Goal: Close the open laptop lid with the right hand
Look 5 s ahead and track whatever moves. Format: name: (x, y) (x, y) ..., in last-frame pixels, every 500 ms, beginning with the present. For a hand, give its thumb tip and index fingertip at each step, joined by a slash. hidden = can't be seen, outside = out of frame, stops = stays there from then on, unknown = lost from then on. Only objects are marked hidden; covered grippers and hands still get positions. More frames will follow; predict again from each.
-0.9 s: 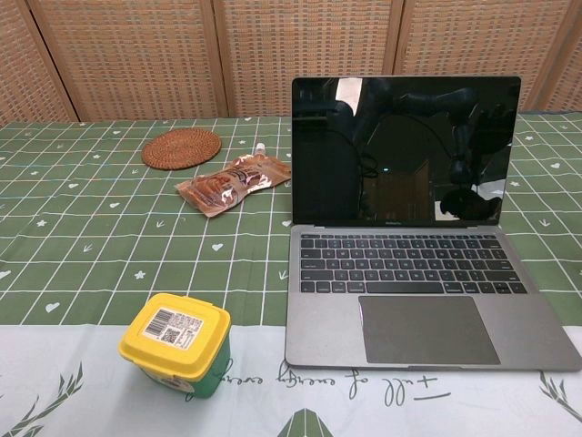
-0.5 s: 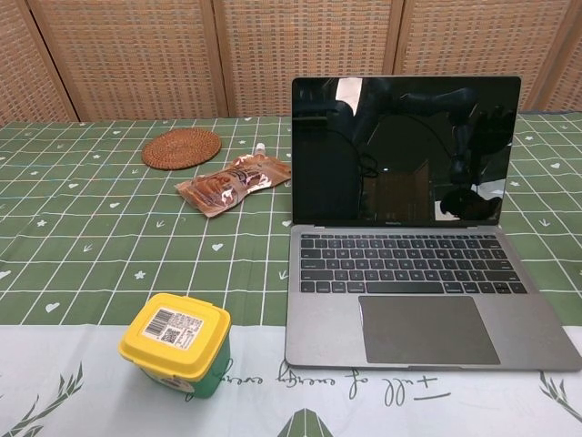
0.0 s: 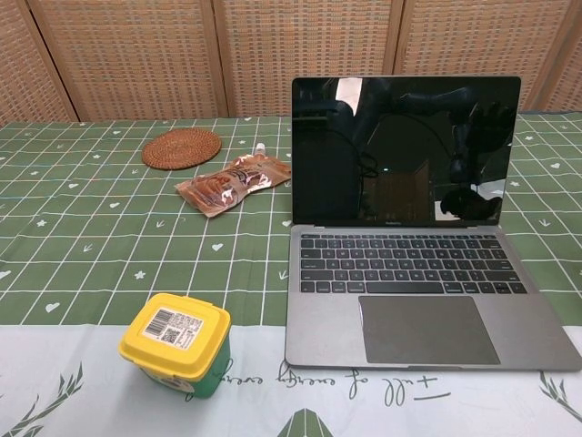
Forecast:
gray laptop: (412, 225) (412, 225) (412, 225) (412, 225) (413, 225) (413, 228) (414, 232) (416, 238) (418, 244) (419, 251) (420, 266)
right robot hand: outside (565, 105)/(522, 32) (497, 46)/(447, 25) (458, 65)/(418, 62) (452, 65)/(427, 78) (447, 63)/(427, 80) (443, 61)/(429, 84) (446, 73)/(435, 99) (450, 79)/(442, 111) (459, 86)/(454, 123) (467, 112)/(464, 152)

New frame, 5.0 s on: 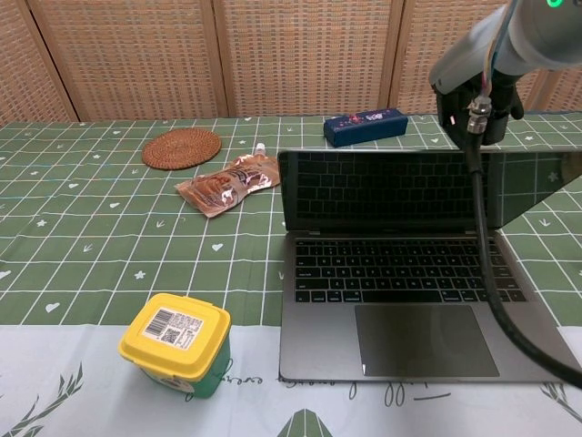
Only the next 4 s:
gray laptop: (420, 266) (417, 295) (419, 302) (419, 306) (418, 308) stops
right robot hand: (467, 112)/(464, 152) (468, 180)/(462, 213) (475, 223)/(466, 253) (476, 257)/(466, 280) (478, 282)/(467, 301) (484, 298)/(472, 315) (490, 303)/(476, 318) (478, 275)/(447, 266) (432, 214)/(371, 125)

